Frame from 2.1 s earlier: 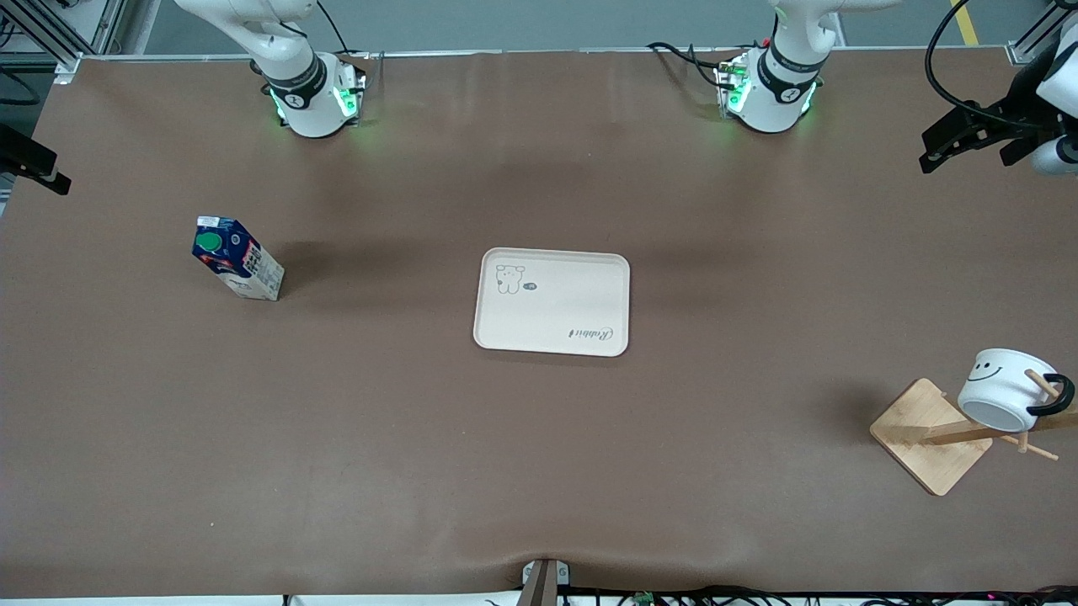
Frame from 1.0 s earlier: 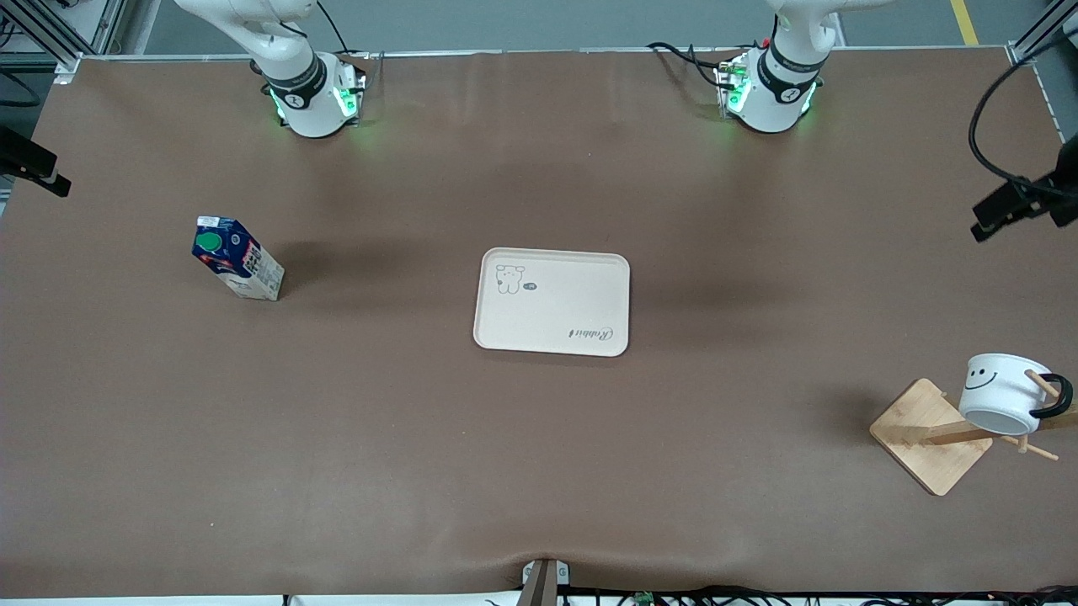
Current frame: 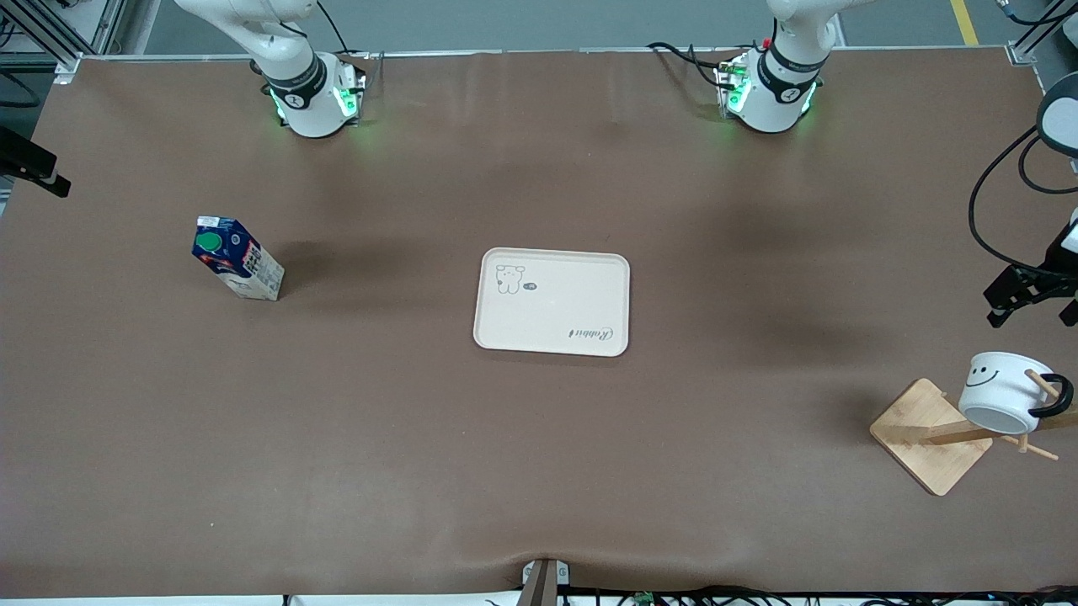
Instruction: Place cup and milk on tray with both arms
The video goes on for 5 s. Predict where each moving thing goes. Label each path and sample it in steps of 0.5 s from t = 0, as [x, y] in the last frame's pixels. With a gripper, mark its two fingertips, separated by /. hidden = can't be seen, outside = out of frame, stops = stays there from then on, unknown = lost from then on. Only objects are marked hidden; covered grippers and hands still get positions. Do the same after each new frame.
white smiley mug: [1011, 392] [1011, 392] [1011, 392] [1011, 395] [1014, 403] [1015, 410] [1009, 407] [998, 403] [948, 391] [878, 377] hidden
robot's left gripper: [1001, 326]/[1068, 325] [975, 347]/[1033, 353] [978, 355]/[1035, 365] [980, 371]/[1031, 382] [980, 389]/[1019, 397] [974, 398]/[978, 399] [973, 399]/[977, 400] [960, 390]/[964, 392] [911, 380]/[915, 382] [824, 359]/[827, 360] [676, 310]/[680, 309]
robot's right gripper: outside/[65, 191] outside/[65, 191] outside/[65, 191] outside/[65, 191] outside/[65, 191] outside/[67, 197] [2, 204]/[73, 204] [3, 206]/[74, 205] [3, 205]/[74, 205] [3, 206]/[74, 206] [20, 229]/[88, 229]

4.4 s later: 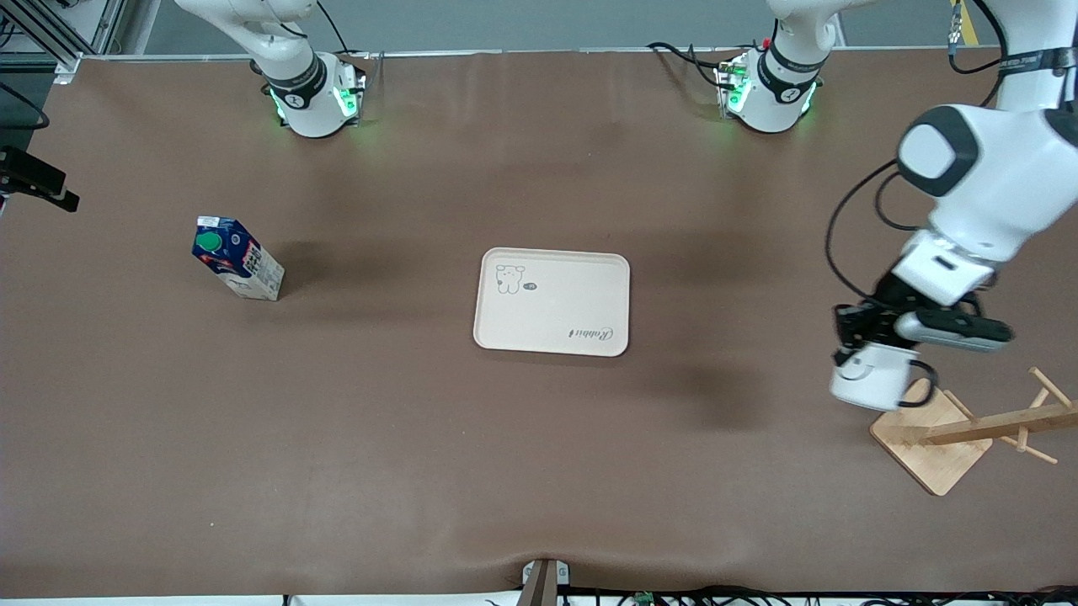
white smiley mug: [878, 377] hidden hidden hidden [608, 274] stops
blue milk carton: [237, 259] [237, 259] [237, 259] [237, 259] [237, 259] [237, 259] [237, 259] [262, 255] [315, 248] [420, 257] [493, 272]
robot's left gripper: [843, 365]/[847, 365] [693, 316]/[696, 316] [617, 285]/[621, 285] [577, 273]/[580, 273] [580, 268]/[583, 267] [571, 275]/[602, 274] [582, 289]/[632, 283] [706, 321]/[762, 306] [823, 308]/[887, 293] [898, 249]/[974, 238] [922, 214]/[1001, 208]
robot's right gripper: [3, 205]/[74, 205] [18, 227]/[86, 227] [46, 249]/[108, 250] [104, 249]/[157, 251] [159, 243]/[207, 245] [185, 242]/[232, 243] [198, 238]/[242, 240] [196, 224]/[230, 225] [272, 223]/[305, 217] [422, 230]/[456, 233] [483, 254]/[515, 256]

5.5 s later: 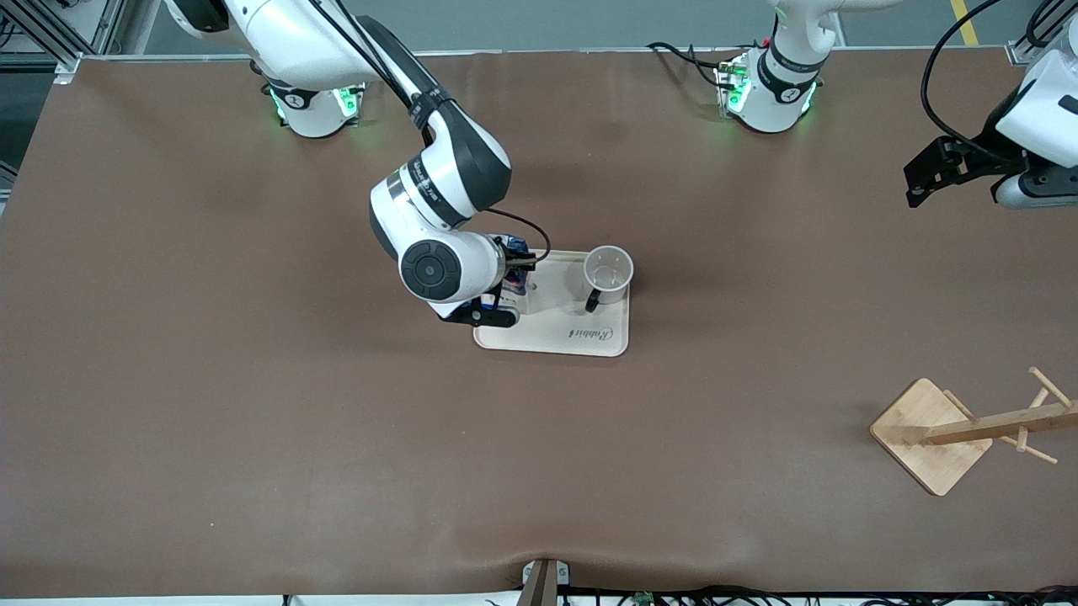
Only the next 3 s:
robot's left gripper: [919, 203]/[997, 199] [914, 201]/[990, 197] [916, 202]/[992, 197] [923, 201]/[998, 196] [925, 200]/[1001, 195] [926, 200]/[1002, 195] [939, 196]/[1017, 190]
robot's right gripper: [493, 256]/[524, 258] [484, 258]/[532, 261] [441, 276]/[495, 279] [240, 265]/[295, 273] [61, 235]/[131, 244] [39, 202]/[104, 215] [33, 195]/[101, 201]

